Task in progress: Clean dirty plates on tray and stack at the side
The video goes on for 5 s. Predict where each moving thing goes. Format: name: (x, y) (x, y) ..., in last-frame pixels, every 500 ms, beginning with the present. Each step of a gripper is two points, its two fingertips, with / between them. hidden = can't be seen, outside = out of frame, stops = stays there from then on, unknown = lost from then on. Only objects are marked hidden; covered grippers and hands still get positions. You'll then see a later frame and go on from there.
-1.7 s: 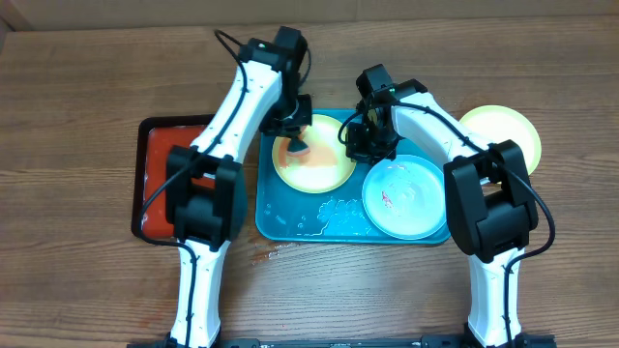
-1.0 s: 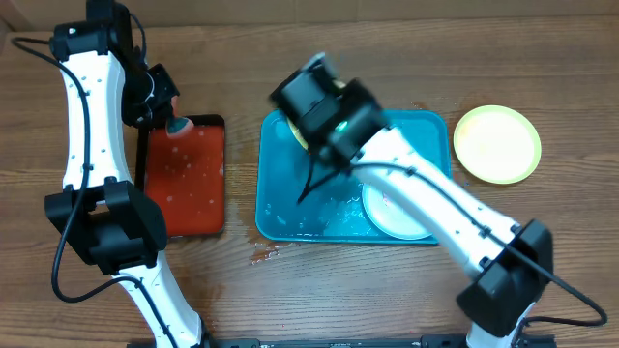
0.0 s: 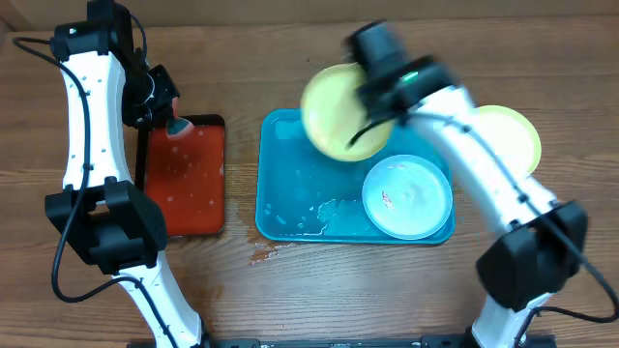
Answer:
yellow plate: (347, 112) (450, 118) (509, 126) (502, 136) (497, 144) stops
light blue plate: (407, 196) (407, 196) (407, 196) (407, 196) (407, 196) (400, 193) (370, 178) (365, 172) (360, 166) (357, 163) (356, 163)
pink and green sponge: (177, 119) (177, 119) (177, 119) (177, 119) (177, 119) (179, 119) (198, 119) (258, 131) (319, 142) (347, 154) (342, 154)
robot's left gripper: (172, 117)/(172, 117) (171, 116)/(172, 116) (171, 116)/(172, 116) (171, 116)/(172, 115) (171, 116)/(172, 116) (171, 116)/(172, 116) (199, 111)/(199, 110) (275, 115)/(275, 115) (334, 128)/(334, 128) (355, 152)/(355, 152) (321, 147)/(322, 147)
robot's right gripper: (385, 94)/(385, 94) (531, 124)/(532, 124) (547, 143)/(558, 152) (462, 137)/(484, 144) (407, 169)/(437, 156) (420, 182)/(433, 176) (401, 166)/(408, 166) (400, 172)/(405, 173) (401, 169)/(401, 169) stops

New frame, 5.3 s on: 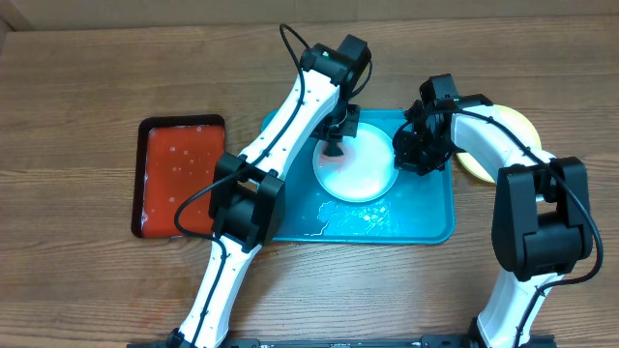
light blue plate: (355, 162) (355, 162) (354, 163) (353, 163) (353, 163) (354, 163) (353, 158) (343, 134) (335, 110) (326, 120) (334, 121)
pink and green sponge: (334, 146) (336, 163) (297, 135) (211, 108) (184, 129) (183, 147) (182, 161) stops
robot's left gripper: (337, 142)/(338, 142) (341, 170)/(341, 170) (293, 135)/(294, 135) (208, 101)/(208, 101) (158, 150)/(158, 150) (173, 161)/(193, 151) (145, 147)/(182, 126) (127, 130)/(167, 106) stops
robot's right gripper: (397, 168)/(397, 168) (397, 168)/(397, 168) (395, 169)/(395, 169) (394, 168)/(395, 168) (394, 166)/(394, 166) (394, 165)/(394, 165) (398, 162)/(398, 162) (375, 120)/(375, 120) (350, 96)/(350, 95) (346, 97)/(346, 97) (353, 104)/(353, 104)

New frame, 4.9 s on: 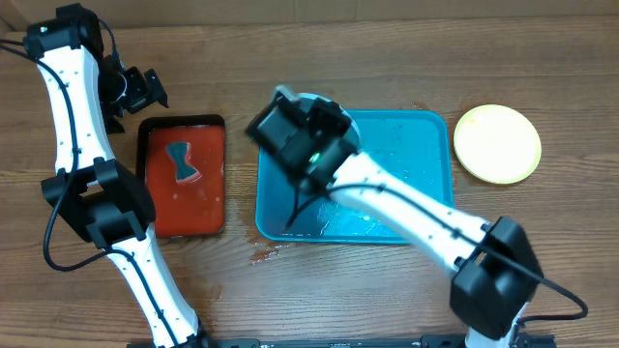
light blue plate: (319, 128) (396, 97) (489, 125) (494, 136) (497, 143) stops
robot's right gripper: (339, 108)/(339, 108) (445, 102)/(445, 102) (528, 148)/(528, 148) (540, 162)/(542, 164) (510, 143)/(546, 174) (455, 168)/(506, 180) (452, 237)/(507, 239) (443, 224)/(496, 224) (436, 214)/(485, 204) (439, 200)/(487, 191) (445, 197)/(495, 193)

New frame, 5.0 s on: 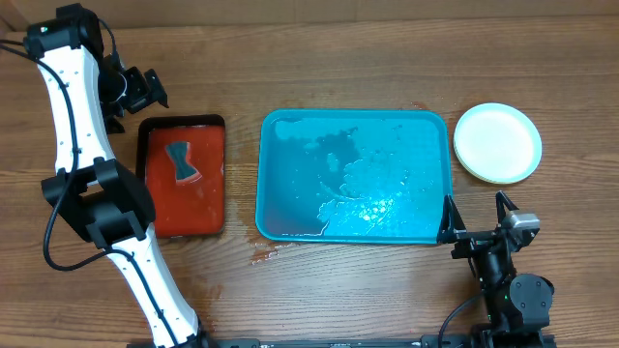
robot's left gripper: (127, 130)/(167, 106) (127, 130)/(167, 106) (127, 130)/(167, 106) (139, 113)/(178, 88) (145, 90)/(197, 72) (168, 169)/(218, 157) (178, 216)/(226, 209) (179, 194)/(229, 196) (180, 202)/(231, 206) (177, 202)/(228, 205) (165, 206)/(216, 203)

